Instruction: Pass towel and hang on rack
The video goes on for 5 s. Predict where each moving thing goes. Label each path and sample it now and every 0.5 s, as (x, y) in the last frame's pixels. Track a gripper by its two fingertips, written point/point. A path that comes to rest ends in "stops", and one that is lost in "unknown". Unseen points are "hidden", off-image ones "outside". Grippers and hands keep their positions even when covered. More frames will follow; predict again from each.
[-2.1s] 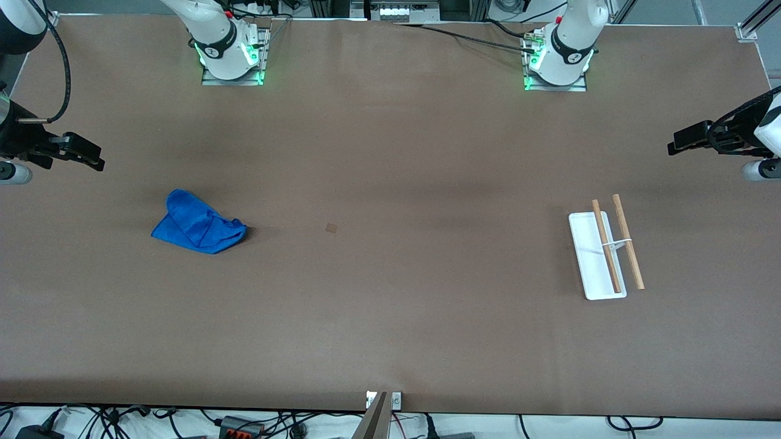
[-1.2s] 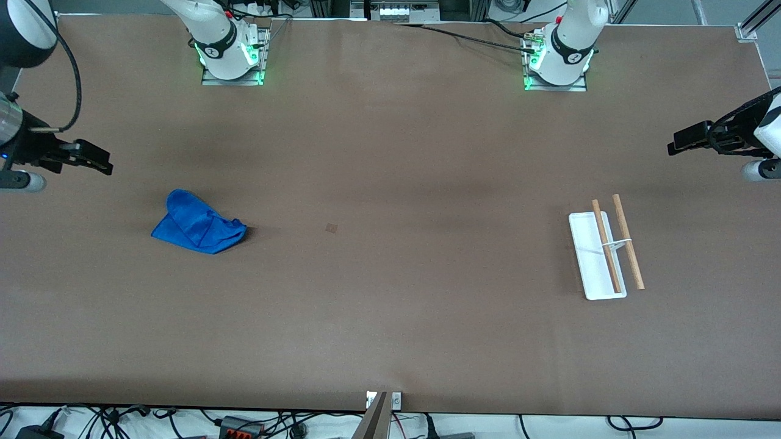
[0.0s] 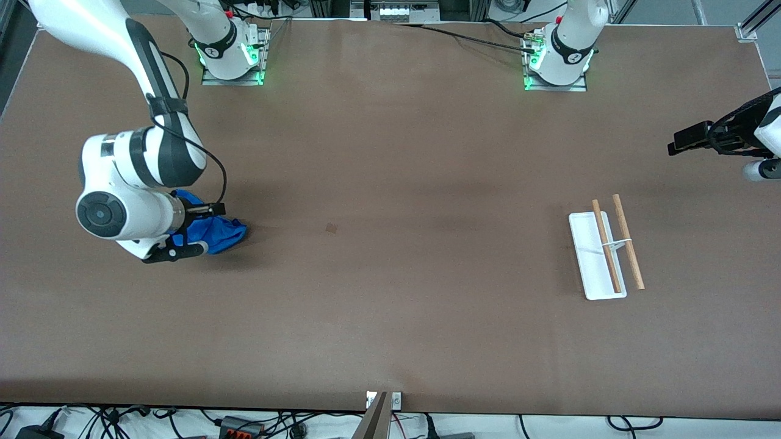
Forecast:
blue towel: (196, 223) (196, 223) (196, 223) (196, 223) (196, 223) (197, 223) (209, 226) (250, 235) (293, 243) (376, 214) (459, 186)
robot's left gripper: (670, 150)/(716, 150) (670, 150)/(716, 150) (670, 150)/(716, 150) (670, 150)/(716, 150) (670, 150)/(716, 150) (670, 150)/(716, 150) (670, 150)/(716, 150) (670, 150)/(716, 150) (670, 150)/(716, 150) (670, 151)/(715, 151) (659, 162)/(702, 165)
robot's right gripper: (181, 216)/(217, 211) (188, 224)/(220, 214) (193, 226)/(219, 211) (200, 224)/(220, 212) (203, 221)/(220, 211) (214, 217)/(220, 214) (223, 217)/(223, 217) (215, 213)/(215, 213) (274, 198)/(274, 198) (398, 155)/(398, 155) (494, 121)/(495, 120)

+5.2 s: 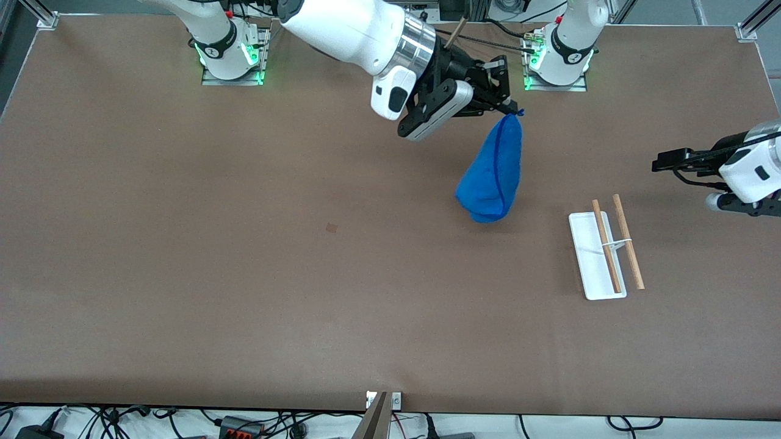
blue towel: (492, 174) (495, 171) (498, 168) (500, 156) (498, 167) (497, 167) (496, 166) (494, 166) (497, 171) (515, 180) (533, 188)
robot's left gripper: (655, 167)/(696, 172) (639, 167)/(673, 188) (608, 179)/(618, 216) (550, 185)/(545, 223) (523, 182)/(515, 219) (512, 175)/(503, 211) (498, 172)/(488, 207) (484, 185)/(481, 199) (487, 199)/(487, 201) (509, 191)/(509, 193) (543, 188)/(543, 189)
robot's right gripper: (515, 111)/(515, 111) (533, 99)/(534, 99) (533, 101)/(533, 101) (533, 101)/(533, 101) (533, 101)/(533, 101) (532, 104)/(533, 103) (532, 104)/(533, 104) (532, 105)/(532, 104) (531, 106)/(533, 105) (480, 161)/(511, 144) (359, 218)/(401, 212)

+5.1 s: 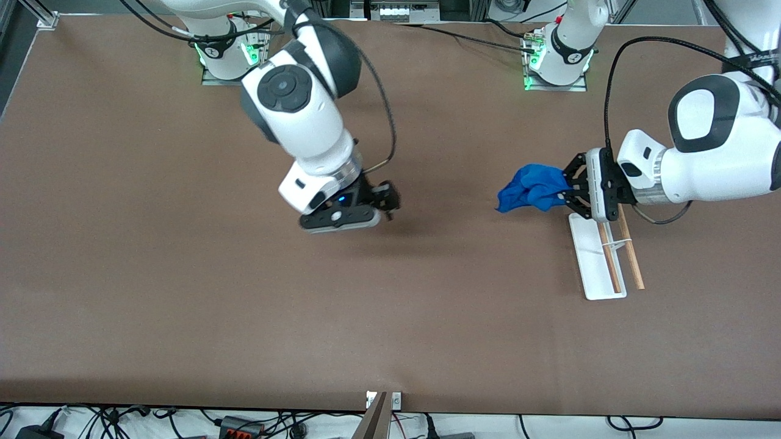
blue towel: (535, 189) (568, 202) (587, 223) (593, 232) (612, 246) stops
robot's left gripper: (548, 190)/(549, 192) (589, 203)/(589, 205) (622, 212)/(622, 214) (630, 216)/(631, 218) (656, 230)/(657, 231) (660, 243)/(660, 245) (660, 249)/(661, 250) (655, 247)/(656, 248) (650, 245)/(654, 253) (654, 234)/(669, 263) (680, 220)/(696, 256)
robot's right gripper: (346, 222)/(388, 217) (231, 244)/(273, 247) (145, 250)/(189, 255) (59, 215)/(108, 219) (40, 197)/(89, 200) (52, 187)/(101, 190) (57, 178)/(105, 181) stops

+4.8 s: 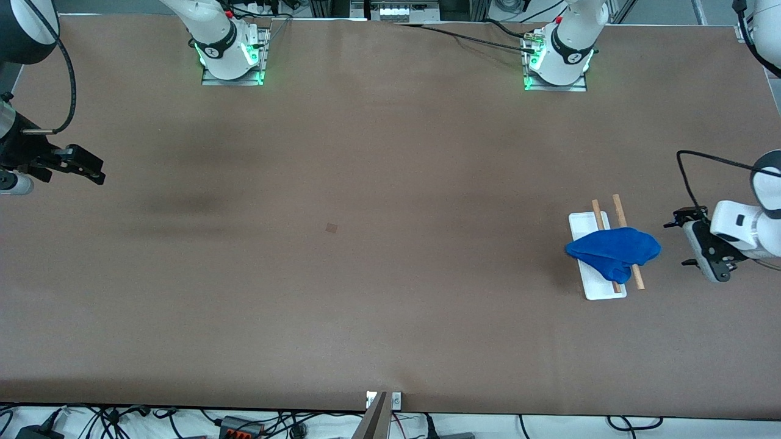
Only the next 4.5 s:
robot's left gripper: (667, 227)/(684, 261) (703, 205)/(720, 243) (723, 187)/(747, 226) (704, 177)/(740, 208) (668, 149)/(715, 162) (671, 147)/(719, 150) (670, 143)/(717, 142) stops
robot's right gripper: (51, 178)/(100, 180) (52, 178)/(101, 180) (49, 175)/(98, 177) (49, 174)/(98, 176) (51, 171)/(100, 173) (62, 172)/(109, 173) (57, 168)/(105, 169) (53, 162)/(102, 163) stops

